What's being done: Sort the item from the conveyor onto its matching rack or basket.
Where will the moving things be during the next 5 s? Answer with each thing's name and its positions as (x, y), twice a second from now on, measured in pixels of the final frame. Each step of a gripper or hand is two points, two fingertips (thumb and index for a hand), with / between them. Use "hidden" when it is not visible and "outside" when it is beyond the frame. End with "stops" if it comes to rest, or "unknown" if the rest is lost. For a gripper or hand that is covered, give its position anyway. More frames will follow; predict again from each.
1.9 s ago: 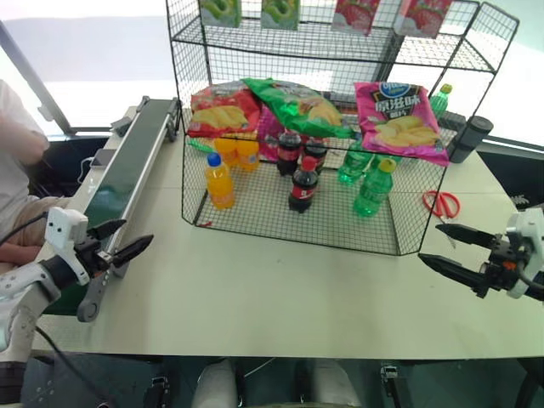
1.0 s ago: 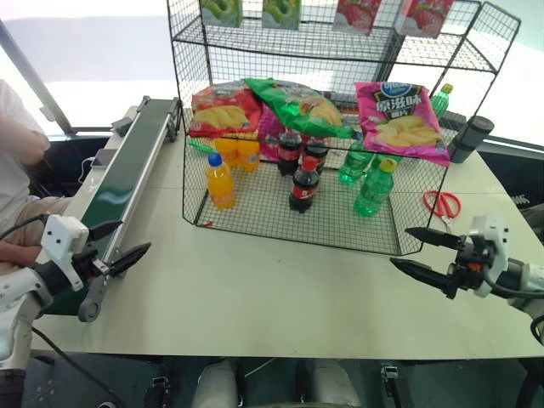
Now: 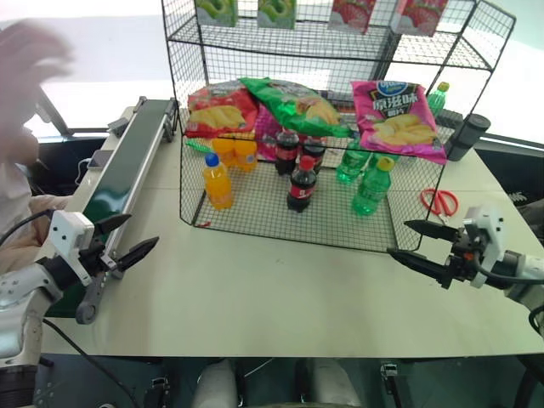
pink chip bag: (396, 120) (395, 120) (399, 119) (278, 85) (137, 60) (139, 92) (140, 118) (133, 127) (125, 146) (110, 168) (98, 195)
left gripper: (132, 214)/(160, 237) (133, 214)/(161, 236) (135, 215)/(163, 237) (136, 212)/(165, 234) (135, 212)/(164, 235) (131, 215)/(161, 239) (128, 218)/(158, 242) (115, 225)/(149, 252) (76, 258)/(110, 292) (37, 290)/(70, 322) (6, 302)/(51, 302)
right gripper: (404, 223)/(386, 250) (401, 223)/(384, 250) (402, 226)/(386, 252) (401, 228)/(385, 255) (392, 228)/(378, 256) (382, 225)/(368, 253) (373, 222)/(360, 251) (363, 219)/(351, 248) (310, 230)/(306, 259) (296, 229)/(296, 269) (296, 232)/(295, 272)
hand on the right: (65, 71)/(70, 48) (272, 97)/(288, 84) (367, 112)/(385, 104) (255, 58)/(281, 49) outside outside (164, 111)/(171, 120) (88, 109)/(99, 94) (92, 156)/(102, 145) (87, 159)/(100, 145) (44, 153)/(52, 138)
hand on the left: outside outside outside (37, 211)/(46, 231) (31, 215)/(42, 234) (23, 223)/(35, 240) (16, 229)/(30, 243) (17, 229)/(31, 241) (5, 240)/(14, 253) (3, 240)/(8, 254) (6, 238)/(14, 252)

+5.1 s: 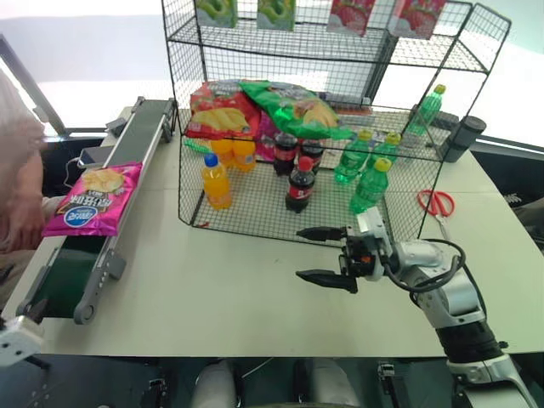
pink chip bag: (95, 200) (78, 233) (65, 247) (115, 250) (176, 253) (234, 252) (251, 254) (268, 252) (301, 231) (334, 200) (363, 168)
left gripper: (0, 304)/(48, 298) (40, 249)/(49, 272) (61, 254)/(60, 271) (108, 256)/(106, 264) (164, 253)/(159, 259) (218, 247)/(212, 252) (236, 249)/(230, 253) (242, 247)/(237, 251) (216, 226)/(221, 237) (199, 208)/(212, 226) (202, 208)/(218, 231)
right gripper: (296, 233)/(295, 273) (297, 236)/(295, 277) (299, 235)/(297, 275) (303, 243)/(305, 279) (308, 255)/(314, 285) (314, 262)/(322, 288) (308, 271)/(307, 285) (307, 276)/(301, 281) (327, 264)/(321, 269) (343, 243)/(337, 245) (360, 211)/(354, 210)
hand on the right: (36, 151)/(42, 136) outside outside outside outside (27, 264)/(21, 283) (27, 266)/(21, 283) (27, 268)/(21, 283) (27, 268)/(21, 282) (29, 257)/(28, 270) (37, 238)/(39, 250)
hand on the left: (7, 237)/(15, 252) (8, 238)/(16, 252) (2, 240)/(7, 254) (1, 239)/(5, 253) (1, 237)/(6, 251) (1, 235)/(5, 249) (6, 234)/(15, 248) (7, 233)/(19, 245) (6, 232)/(17, 243) (6, 230)/(20, 240) (18, 222)/(34, 230)

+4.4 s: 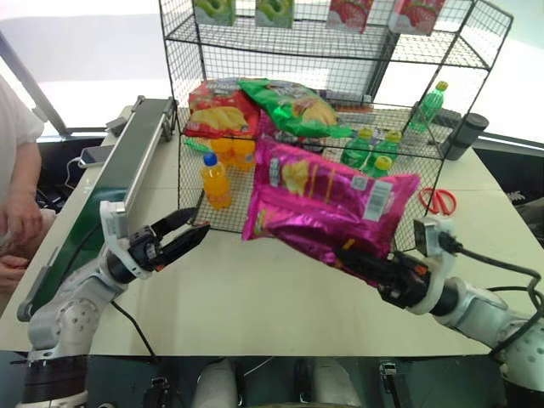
pink chip bag: (328, 207) (357, 175) (386, 143) (401, 135) (404, 142) (407, 149) (416, 126) (402, 113) (394, 98) (386, 112) (384, 122)
left gripper: (199, 208)/(211, 225) (202, 208)/(217, 230) (205, 208)/(224, 235) (209, 208)/(228, 238) (212, 208)/(231, 240) (214, 208)/(235, 241) (216, 197)/(237, 233) (224, 201)/(247, 238) (226, 202)/(248, 239) stops
right gripper: (339, 249)/(334, 252) (356, 218)/(351, 217) (374, 186)/(368, 183) (384, 177)/(379, 173) (386, 178)/(381, 174) (389, 179)/(384, 175) (396, 152)/(391, 146) (383, 139)/(378, 133) (377, 120)/(371, 114) (372, 110)/(366, 101) (356, 122)/(351, 112)
hand on the right: (27, 261)/(26, 274) (36, 242)/(37, 254) (44, 223)/(48, 234) (48, 215)/(53, 224) stops
hand on the left: (3, 231)/(17, 241) (15, 224)/(31, 232) (27, 216)/(45, 222) (32, 212)/(51, 217) stops

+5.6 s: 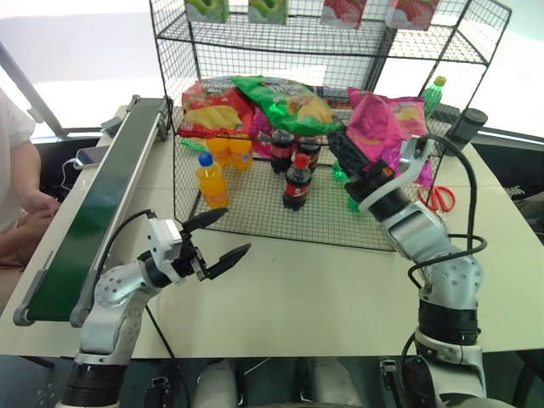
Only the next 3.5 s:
pink chip bag: (388, 136) (389, 126) (387, 117) (385, 117) (386, 120) (385, 125) (383, 128) (387, 129)
right gripper: (331, 140)/(329, 132) (340, 126)/(339, 117) (344, 118)/(345, 110) (337, 122)/(337, 115) (336, 130)/(336, 121) (338, 143)/(337, 131) (340, 158)/(339, 143) (334, 219)/(338, 211)

